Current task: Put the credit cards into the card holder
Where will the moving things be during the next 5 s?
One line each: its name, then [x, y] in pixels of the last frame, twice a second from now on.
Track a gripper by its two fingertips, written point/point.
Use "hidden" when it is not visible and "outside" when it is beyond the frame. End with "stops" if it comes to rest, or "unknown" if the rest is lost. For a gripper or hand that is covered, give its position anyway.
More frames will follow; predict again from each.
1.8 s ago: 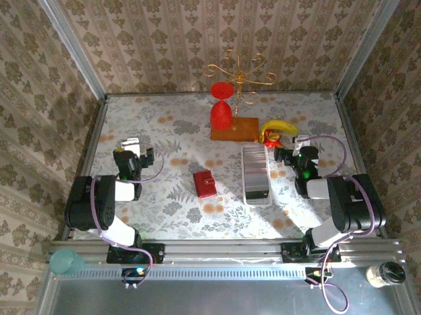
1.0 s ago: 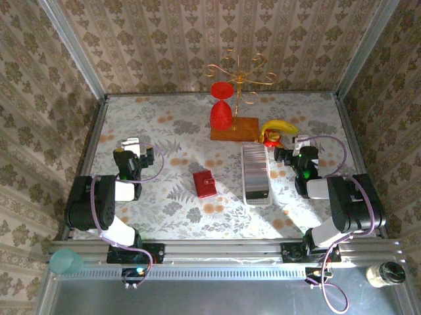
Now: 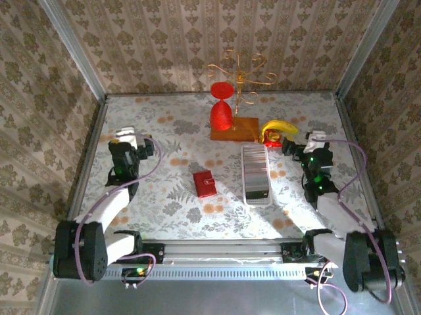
robot's left gripper: [120, 139]/[145, 135] [113, 160]/[131, 145] [147, 166]/[164, 156] [166, 185]/[181, 179] [179, 191]/[192, 186] [183, 189]/[195, 184] [185, 189]/[196, 185] [191, 191]/[200, 188] [194, 190]/[202, 187] [199, 186]/[205, 183] [202, 183]/[204, 182]
robot's right gripper: [290, 137]/[314, 139] [303, 149]/[320, 161] [275, 148]/[291, 155] [223, 178]/[229, 177] [214, 180]/[215, 180] [210, 178]/[210, 178] [213, 179]/[213, 179] [215, 180]/[215, 180] [215, 180]/[215, 180] stops

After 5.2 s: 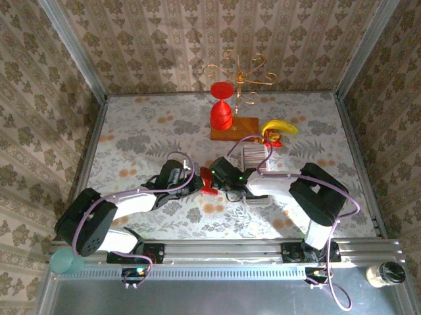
red card holder: [209, 181] [199, 176] [188, 171] [184, 167] stops
robot's left gripper: [203, 182]/[204, 182] [195, 175]/[195, 175] [181, 170]/[181, 170] stops
robot's right gripper: [218, 181]/[218, 181] [215, 170]/[221, 171] [210, 164]/[221, 165] [209, 165]/[224, 165] [196, 170]/[211, 169] [186, 166]/[202, 166] [187, 164]/[203, 164] [191, 161]/[197, 161] [206, 165]/[213, 166] [196, 164]/[206, 164] [190, 165]/[200, 166]

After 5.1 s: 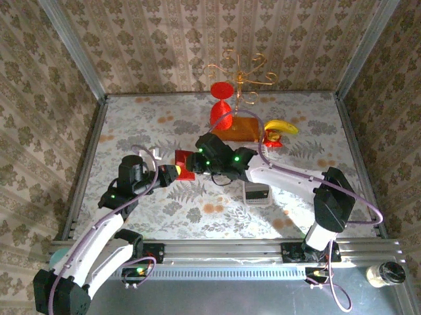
red card holder: [185, 165] [185, 165] [185, 167] [186, 170] [191, 178] [195, 185] [199, 192] [195, 191] [195, 192] stops
robot's left gripper: [178, 168]/[179, 168] [178, 168]/[179, 168] [179, 170]/[179, 170] [179, 171]/[179, 171] [180, 173]/[180, 173] [189, 187]/[190, 187] [175, 194]/[190, 189] [177, 192]/[192, 188] [180, 188]/[183, 186] [181, 191]/[181, 191] [181, 192]/[181, 192]
robot's right gripper: [189, 165]/[199, 166] [184, 163]/[194, 164] [188, 166]/[194, 167] [192, 167]/[192, 167] [207, 173]/[207, 173] [213, 185]/[213, 185] [208, 188]/[208, 188] [206, 185]/[206, 185] [213, 187]/[213, 187] [220, 188]/[221, 188] [220, 183]/[225, 184]

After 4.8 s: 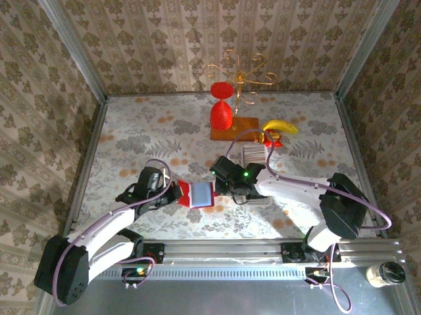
robot's left gripper: [181, 192]/[181, 191] [181, 192]/[181, 192] [181, 194]/[181, 193] [182, 194]/[182, 194] [183, 195]/[183, 195] [182, 196]/[183, 196] [181, 198]/[183, 197] [174, 202]/[183, 198] [175, 202]/[176, 201] stops
robot's right gripper: [221, 187]/[226, 188] [219, 184]/[222, 184] [202, 193]/[208, 193] [202, 200]/[210, 200] [199, 201]/[208, 201] [193, 199]/[201, 201] [190, 198]/[198, 200] [191, 198]/[199, 200] [191, 198]/[199, 200] [188, 196]/[196, 199] [182, 193]/[190, 196]

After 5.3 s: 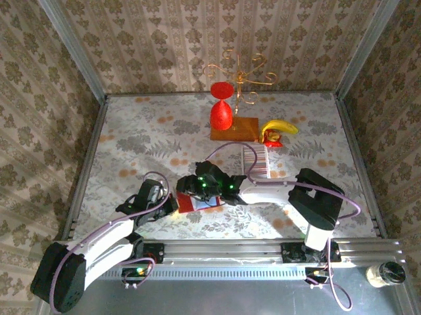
robot's left gripper: [177, 203]/[177, 203] [176, 204]/[177, 203] [169, 196]/[173, 194] [180, 193]/[181, 193] [182, 196]/[182, 196] stops
robot's right gripper: [178, 188]/[186, 192] [189, 183]/[201, 186] [210, 171]/[225, 163] [252, 195]/[252, 173] [261, 200]/[256, 179] [256, 196]/[251, 177] [257, 196]/[251, 179] [257, 192]/[253, 181] [259, 191]/[257, 186] [259, 190]/[259, 189] [260, 192]/[260, 192]

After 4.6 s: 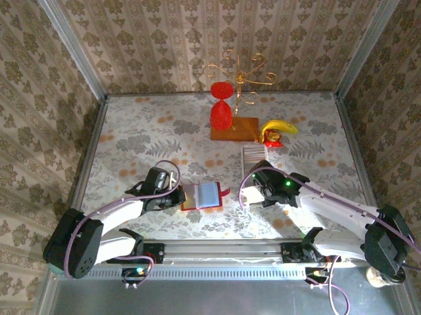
black credit card: hidden hidden [229, 176] [209, 189] [201, 194] stops
robot's right gripper: [260, 191]/[259, 189] [257, 191]/[257, 191] [222, 181]/[222, 181] [207, 196]/[207, 196] [205, 189]/[205, 189] [206, 191]/[206, 191] [205, 192]/[205, 192] [203, 192]/[203, 192] [204, 194]/[204, 194] stops

